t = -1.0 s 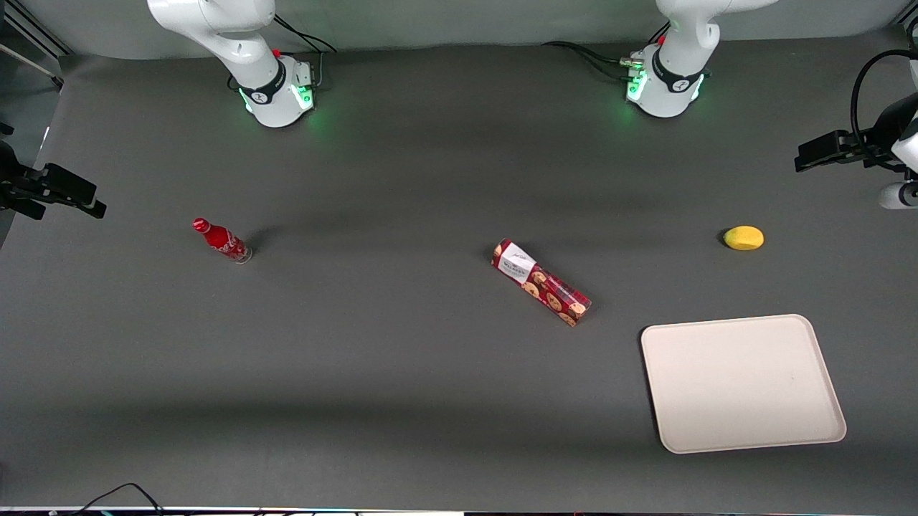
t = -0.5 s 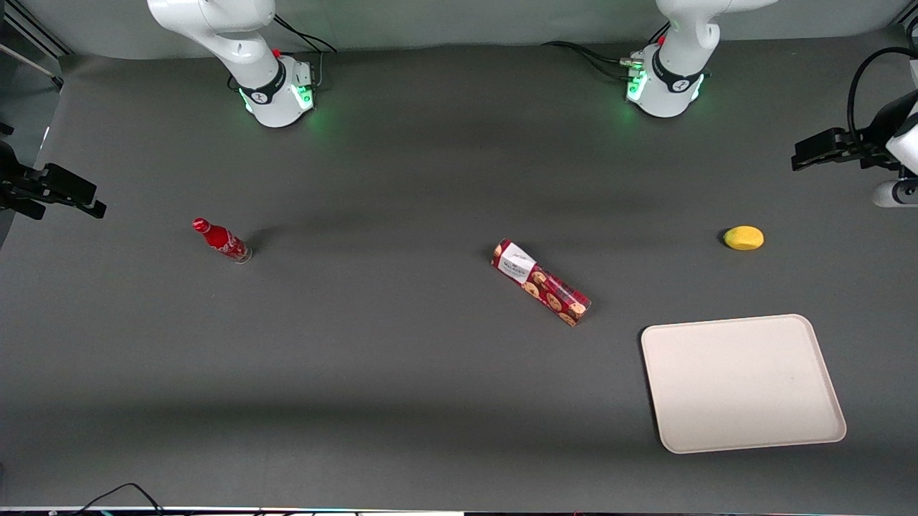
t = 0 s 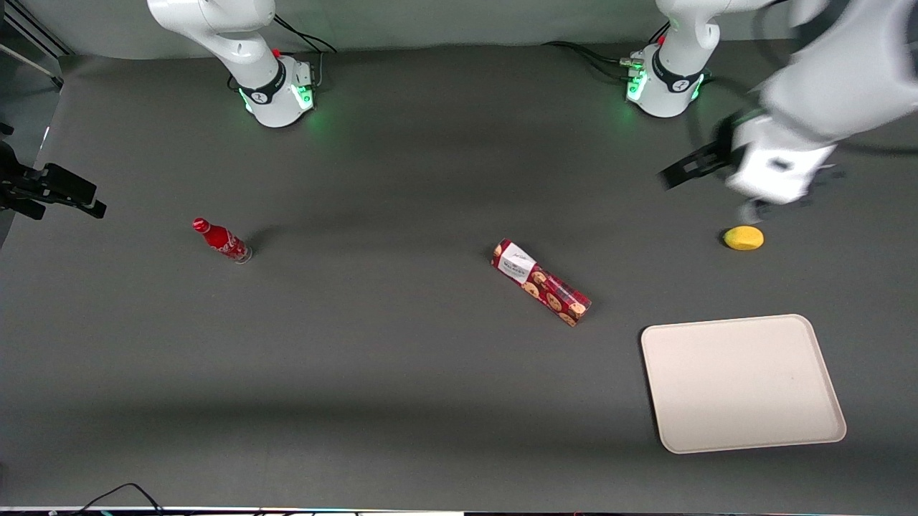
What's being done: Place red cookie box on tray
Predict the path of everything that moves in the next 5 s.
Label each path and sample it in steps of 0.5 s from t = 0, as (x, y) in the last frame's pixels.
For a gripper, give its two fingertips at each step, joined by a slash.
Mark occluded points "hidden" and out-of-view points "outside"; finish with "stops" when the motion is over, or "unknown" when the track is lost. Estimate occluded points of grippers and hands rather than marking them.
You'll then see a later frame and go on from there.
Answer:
red cookie box: (541, 282) (541, 282) (541, 282) (542, 285) (574, 283) (661, 282) (771, 287) (881, 292) (836, 335) (814, 355) (812, 359)
right gripper: (668, 185)/(663, 175) (583, 283)/(576, 274) (550, 304)/(560, 287) (547, 305)/(557, 290) (581, 308)/(591, 292) (670, 312)/(679, 297) (781, 315)/(787, 305) (893, 318)/(895, 312) (838, 353)/(841, 349) (834, 357)/(836, 351) (869, 337)/(869, 329)

